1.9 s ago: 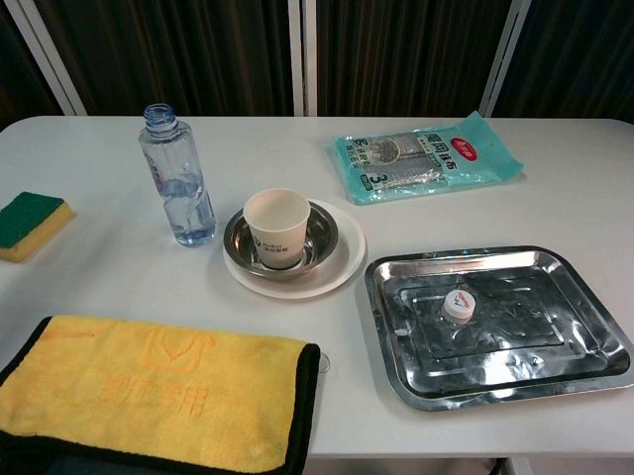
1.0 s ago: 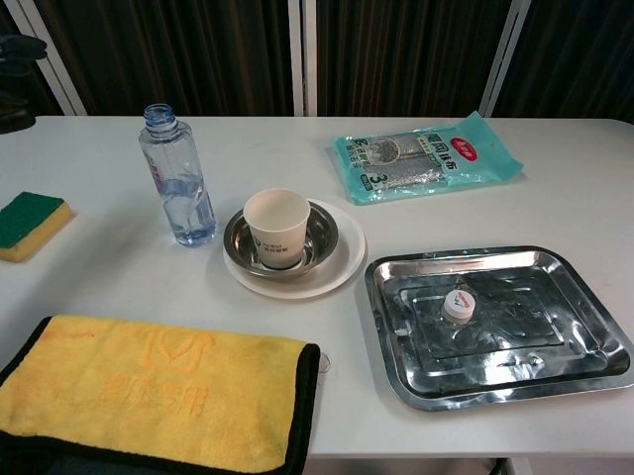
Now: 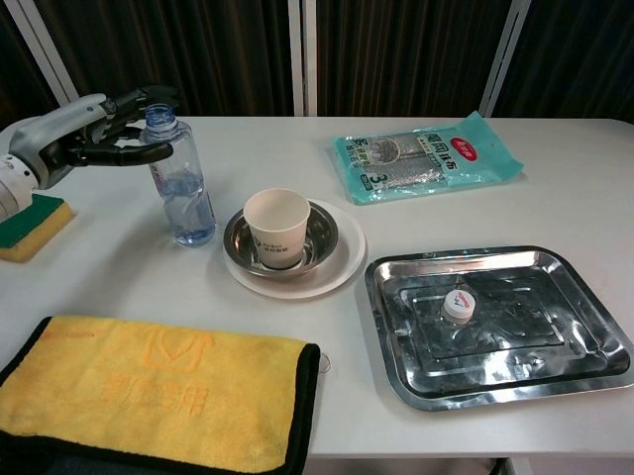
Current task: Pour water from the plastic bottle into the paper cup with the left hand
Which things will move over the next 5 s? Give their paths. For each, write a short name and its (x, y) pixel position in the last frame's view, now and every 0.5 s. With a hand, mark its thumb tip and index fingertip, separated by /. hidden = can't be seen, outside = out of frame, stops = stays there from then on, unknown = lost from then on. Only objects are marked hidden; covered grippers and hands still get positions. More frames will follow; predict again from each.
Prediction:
clear plastic water bottle: (178, 177) (178, 177) (178, 177) (178, 177) (176, 177) (175, 174) (168, 164) (144, 144) (148, 146) (162, 149) (180, 157)
left robot hand: (170, 149)/(176, 92) (190, 180)/(198, 105) (201, 183)/(212, 124) (203, 187)/(211, 145) (200, 184)/(202, 156) (199, 174)/(199, 158) (194, 163)/(193, 150) (177, 155)/(173, 124) (180, 169)/(181, 114) (191, 177)/(200, 116) (204, 188)/(223, 127)

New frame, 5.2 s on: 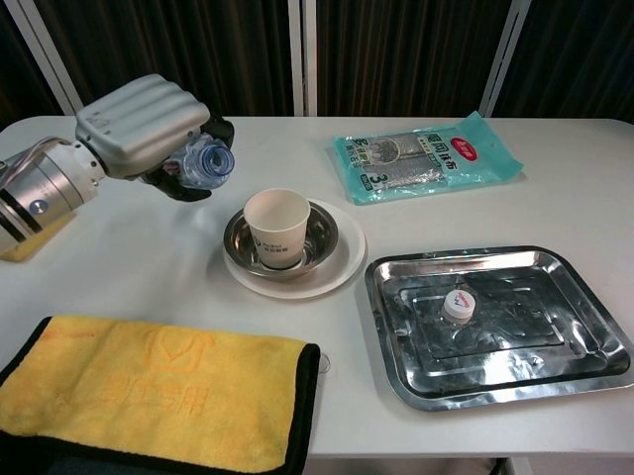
clear plastic water bottle: (188, 160) (205, 172) (222, 173) (227, 171) (227, 169) (228, 167) (230, 166) (233, 166) stops
left robot hand: (210, 193)/(232, 132) (216, 203)/(247, 147) (230, 201)/(265, 148) (230, 197)/(270, 148) (228, 193)/(271, 146) (227, 191)/(273, 144) (229, 189)/(275, 144) (231, 189)/(278, 144) (231, 187)/(278, 143) (231, 185)/(279, 142) (236, 186)/(282, 141)

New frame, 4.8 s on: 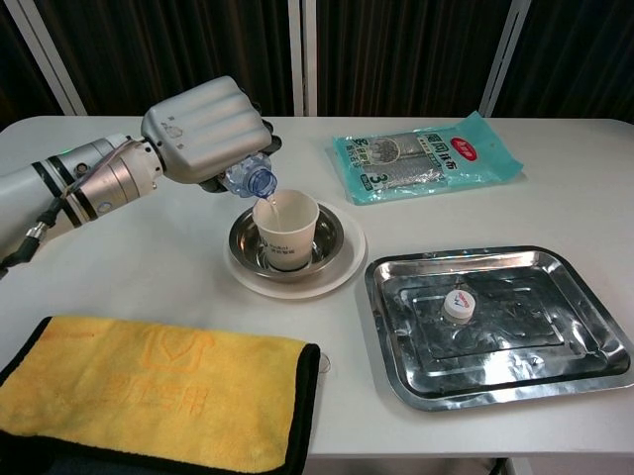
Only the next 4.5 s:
clear plastic water bottle: (234, 164) (240, 160) (223, 147) (177, 132) (159, 144) (160, 166) (159, 175) stops
left robot hand: (233, 186)/(279, 142) (242, 187)/(285, 138) (244, 176)/(264, 119) (212, 148)/(208, 113) (195, 150)/(187, 126) (192, 170)/(184, 147) (190, 179)/(186, 148) (192, 184)/(197, 116) (187, 187)/(187, 100) (154, 176)/(146, 74)

